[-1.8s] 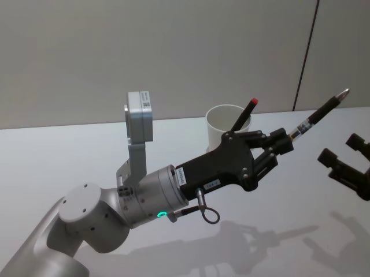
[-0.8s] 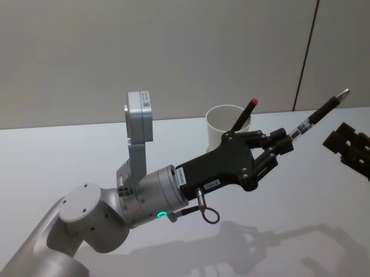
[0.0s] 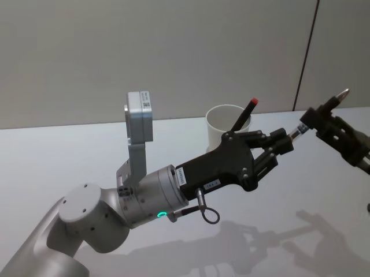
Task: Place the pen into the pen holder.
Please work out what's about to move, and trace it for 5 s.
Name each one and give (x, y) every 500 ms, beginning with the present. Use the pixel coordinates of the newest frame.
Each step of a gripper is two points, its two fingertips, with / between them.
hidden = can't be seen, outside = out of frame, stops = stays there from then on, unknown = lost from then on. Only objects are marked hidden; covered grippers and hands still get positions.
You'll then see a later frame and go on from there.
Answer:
black pen with silver tip: (303, 126) (303, 126) (303, 126) (303, 126) (303, 126) (303, 126) (303, 126) (303, 126) (309, 119) (320, 108) (330, 96)
robot's left gripper: (287, 137)/(290, 142) (287, 137)/(290, 142) (287, 137)/(290, 142) (287, 137)/(290, 142) (287, 137)/(290, 142) (287, 137)/(290, 142) (287, 136)/(291, 142) (285, 127)/(300, 150) (280, 121)/(304, 158) stops
robot's right gripper: (307, 113)/(319, 109) (295, 113)/(306, 110) (293, 115)/(302, 113) (295, 114)/(303, 113) (296, 113)/(301, 112) (300, 114)/(301, 114) (301, 115)/(302, 114) (301, 115)/(302, 114) (302, 114)/(303, 114) (319, 109)/(321, 109) (334, 92)/(337, 91)

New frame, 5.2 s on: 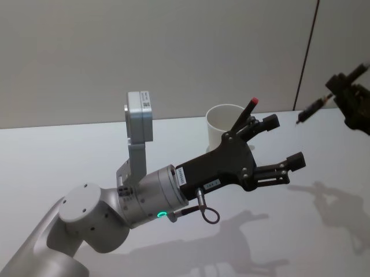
black pen with silver tip: (334, 92) (317, 71) (293, 66) (272, 68) (254, 74) (236, 84) (232, 92) (233, 99) hidden hidden hidden
robot's right gripper: (333, 79)/(337, 78) (316, 55)/(321, 54) (287, 55)/(291, 53) (267, 59)/(271, 56) (247, 65)/(251, 61) (229, 77)/(233, 73) (225, 85)/(229, 81) (225, 93)/(230, 89) (220, 100)/(234, 88) (215, 106)/(242, 83) (235, 91)/(266, 69)

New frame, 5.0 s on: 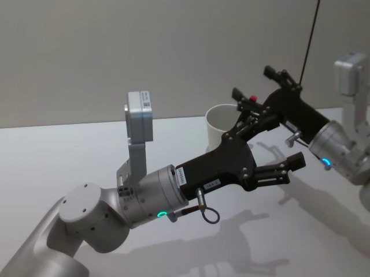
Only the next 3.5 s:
robot's left gripper: (280, 121)/(304, 158) (280, 121)/(304, 158) (272, 120)/(298, 154) (248, 117)/(278, 146) (222, 113)/(254, 137) (196, 108)/(230, 130) (166, 101)/(202, 120) (154, 97)/(191, 116)
robot's right gripper: (235, 91)/(266, 69) (268, 76)/(302, 59) (280, 80)/(315, 64) (279, 109)/(316, 95) (284, 128)/(324, 115) stops

